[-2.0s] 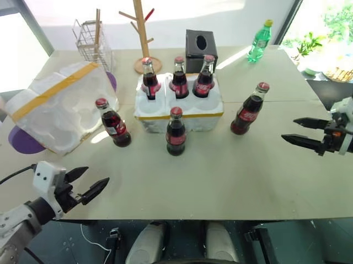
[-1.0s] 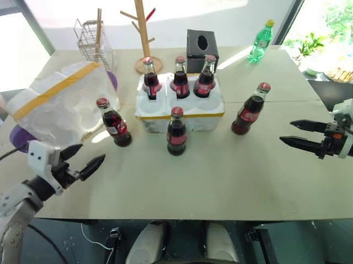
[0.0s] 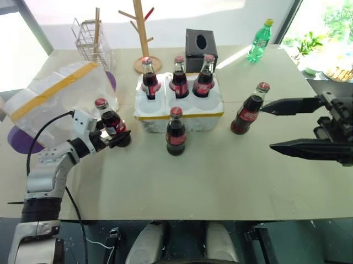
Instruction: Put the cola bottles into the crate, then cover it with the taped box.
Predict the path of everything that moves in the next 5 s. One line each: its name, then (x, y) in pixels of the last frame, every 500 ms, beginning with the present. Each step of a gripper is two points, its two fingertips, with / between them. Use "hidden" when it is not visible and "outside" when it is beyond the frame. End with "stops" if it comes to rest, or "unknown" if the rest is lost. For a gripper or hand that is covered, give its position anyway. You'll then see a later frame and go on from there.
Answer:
glass cola bottle: (114, 124) (108, 128) (111, 59) (141, 79) (143, 92) (142, 100) (142, 100) (142, 99) (140, 99) (138, 100) (137, 100)
glass cola bottle: (176, 133) (175, 133) (180, 133) (177, 133) (175, 133) (172, 133) (170, 133) (169, 133) (168, 121) (169, 105) (169, 97)
glass cola bottle: (249, 111) (248, 110) (254, 112) (250, 110) (247, 110) (243, 109) (243, 109) (242, 108) (240, 108) (239, 107) (237, 107)
white foam box with yellow tape: (62, 107) (60, 107) (68, 105) (63, 105) (58, 107) (55, 110) (55, 110) (56, 110) (53, 111) (50, 111) (49, 112)
left gripper: (112, 120)/(131, 130) (112, 122)/(129, 132) (129, 64)/(142, 75) (151, 83)/(162, 91) (146, 92)/(158, 103) (131, 86)/(146, 104) (134, 106)/(145, 128) (137, 127)/(145, 152) (136, 121)/(145, 146) (133, 114)/(144, 138) (131, 108)/(143, 131)
right gripper: (260, 109)/(269, 146) (252, 107)/(259, 142) (251, 109)/(255, 142) (249, 113)/(248, 142) (240, 114)/(236, 140) (218, 118)/(208, 141) (192, 121)/(184, 143) (167, 125)/(161, 145) (164, 116)/(158, 132) (163, 103)/(158, 116) (164, 90)/(158, 105)

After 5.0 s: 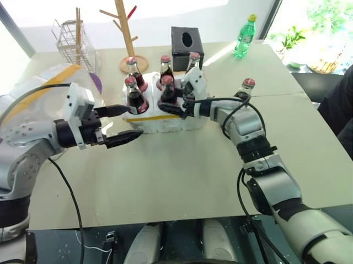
glass cola bottle: (237, 107) (241, 108) (241, 107) (235, 103) (221, 90) (207, 78) (203, 85) (199, 95) (200, 95) (201, 95) (197, 95)
white foam box with yellow tape: (49, 112) (54, 110) (54, 110) (54, 110) (54, 110) (54, 111) (52, 111) (52, 111) (55, 110) stops
left gripper: (131, 108)/(143, 131) (154, 108)/(164, 132) (172, 111)/(180, 137) (174, 111)/(180, 136) (169, 110)/(176, 134) (163, 109)/(172, 132) (161, 108)/(171, 132) (141, 105)/(153, 130) (24, 139)/(35, 164) outside (11, 130)/(30, 148)
right gripper: (164, 90)/(158, 105) (203, 98)/(187, 112) (249, 111)/(230, 120) (246, 104)/(228, 110) (222, 93)/(206, 99) (198, 81)/(185, 89) (194, 88)/(184, 96) (207, 90)/(191, 104) (228, 76)/(221, 100) (227, 72)/(224, 100) (239, 71)/(234, 100)

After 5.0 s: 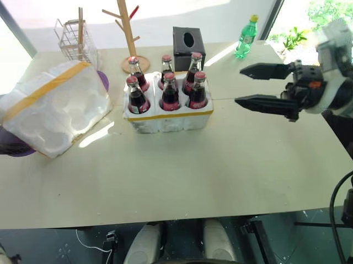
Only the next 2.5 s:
white foam box with yellow tape: (55, 109) (59, 108) (88, 33) (144, 35) (172, 69) (175, 80)
left gripper: (11, 130)/(30, 148) (15, 128)/(33, 142) (30, 44)/(43, 60) (78, 33)/(86, 45) (112, 63)/(118, 78) (121, 74)/(127, 97)
right gripper: (239, 71)/(234, 100) (240, 76)/(236, 105) (252, 81)/(244, 107) (263, 88)/(254, 111) (266, 91)/(256, 113) (266, 90)/(255, 112)

